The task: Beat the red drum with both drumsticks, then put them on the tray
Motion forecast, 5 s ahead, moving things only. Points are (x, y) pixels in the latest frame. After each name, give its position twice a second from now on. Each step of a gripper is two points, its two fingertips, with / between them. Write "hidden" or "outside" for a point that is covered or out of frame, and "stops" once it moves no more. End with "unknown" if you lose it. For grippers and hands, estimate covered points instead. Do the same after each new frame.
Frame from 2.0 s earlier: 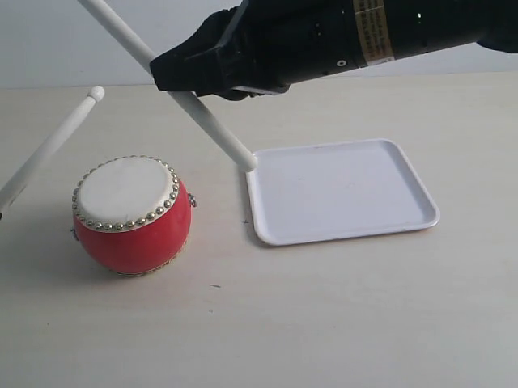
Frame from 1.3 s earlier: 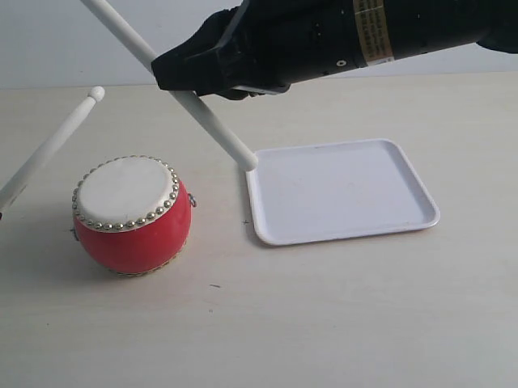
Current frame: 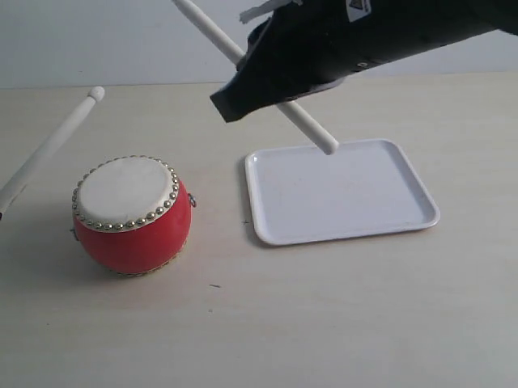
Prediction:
white drumstick: (253, 72) (266, 153) (242, 170) (216, 184) (215, 197) (208, 176) (198, 146) (197, 169) (214, 247) (188, 148) (202, 249)
white drumstick: (28, 171) (28, 171) (28, 171) (31, 211) (32, 245) (36, 258) (40, 267) (40, 242) (13, 199) (44, 265) (2, 129)
robot's left gripper: outside outside outside outside outside outside outside/(1, 307) (4, 279)/(20, 286) outside outside/(10, 336) outside
robot's right gripper: (243, 77)/(257, 67) (267, 154)/(280, 145) (227, 168)/(239, 159) (201, 190)/(213, 182) (204, 197)/(216, 189) (216, 248)/(226, 239) (189, 151)/(202, 143) (191, 189)/(204, 181) (213, 261)/(222, 253) (193, 170)/(205, 162) (205, 271)/(214, 263)

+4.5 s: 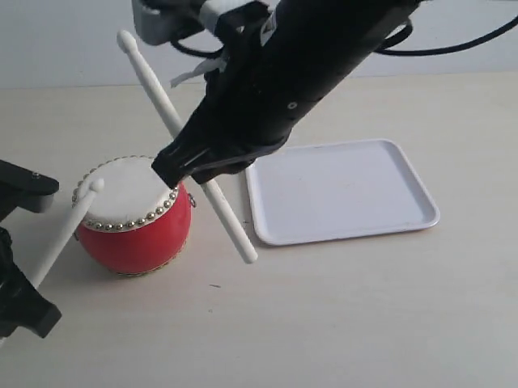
white drumstick: (188, 148) (202, 249) (251, 100) (279, 81) (292, 107) (305, 133) (316, 157) (317, 169) (317, 180) (315, 180) (318, 184)
white drumstick: (44, 265) (2, 129) (134, 120) (209, 87) (238, 100) (268, 113) (292, 126) (293, 139) (294, 152) (292, 151) (300, 181)
robot's left gripper: outside/(10, 336) outside (131, 183)/(143, 187) (207, 139)/(219, 142) (264, 135)/(274, 138) (272, 158)/(282, 160) (288, 167)/(298, 170) (289, 180)/(298, 182) (290, 187)/(300, 189) (289, 187)/(298, 188) (298, 198)/(298, 198)
robot's right gripper: (193, 170)/(205, 162) (205, 271)/(214, 263) (253, 120)/(264, 114) (280, 101)/(291, 95) (302, 125)/(311, 119) (316, 148)/(325, 143) (312, 163)/(320, 158) (312, 179)/(320, 174) (314, 184)/(321, 179) (312, 182)/(319, 178) (313, 191)/(326, 184)

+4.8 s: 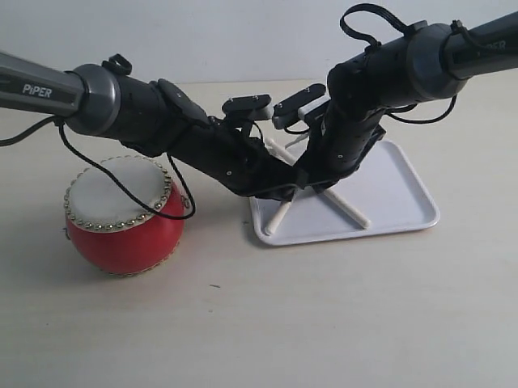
white drumstick: (299, 180) (303, 181) (291, 179) (280, 179) (275, 179) stops
robot's left gripper: (290, 199)/(297, 200) (299, 201)/(310, 202) (295, 169)/(318, 171) (295, 78)/(295, 78) outside outside outside outside outside outside outside
robot's right gripper: (313, 189)/(324, 182) (318, 196)/(331, 188) (317, 170)/(340, 157) (325, 88)/(326, 88) outside outside outside outside outside outside outside

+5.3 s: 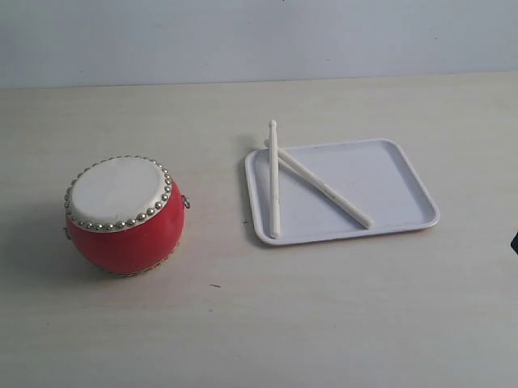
robot's right gripper: outside outside outside outside outside outside outside (516, 267)/(516, 267) outside outside outside

